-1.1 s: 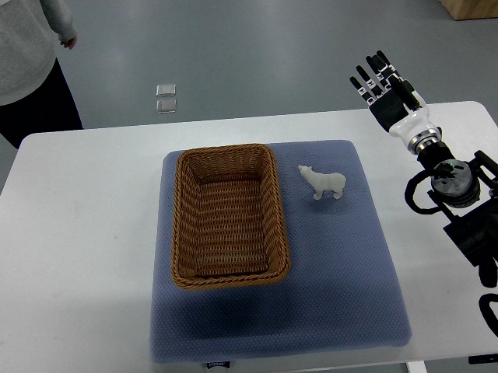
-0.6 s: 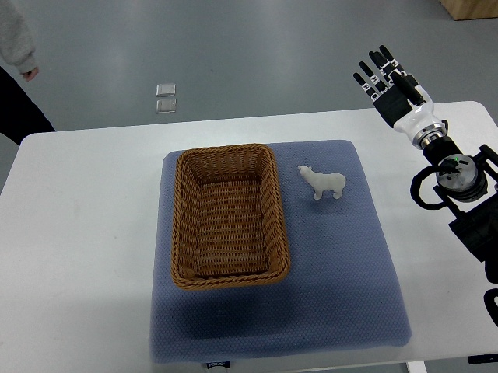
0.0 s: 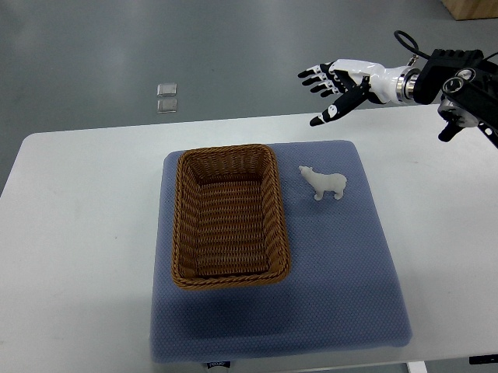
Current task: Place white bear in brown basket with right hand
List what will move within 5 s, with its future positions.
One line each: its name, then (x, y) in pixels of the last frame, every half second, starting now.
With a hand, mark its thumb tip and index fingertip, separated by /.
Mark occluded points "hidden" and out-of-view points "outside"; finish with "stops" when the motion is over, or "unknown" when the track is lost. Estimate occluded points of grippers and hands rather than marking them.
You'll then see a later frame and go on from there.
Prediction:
white toy bear: (323, 182) (323, 182) (323, 182) (323, 182) (326, 164) (292, 141) (247, 117) (224, 154) (205, 207) (216, 203) (220, 202)
black and white robot hand: (312, 123)/(300, 75) (325, 165)/(300, 123) (322, 185)/(301, 144) (322, 197)/(305, 165) (320, 176)/(316, 148) (287, 154)/(284, 124) (246, 132)/(240, 98) (223, 169)/(215, 137) (203, 221)/(195, 192) (217, 216)/(205, 188) (232, 197)/(210, 162)

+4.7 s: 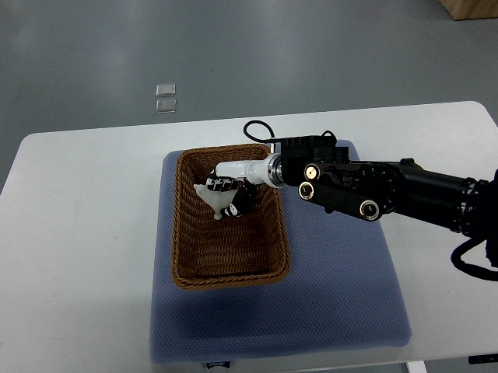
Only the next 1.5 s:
black and white robot hand: (223, 212)/(209, 185) (238, 188)/(211, 148) (270, 101)/(270, 61) (339, 83)/(335, 59)

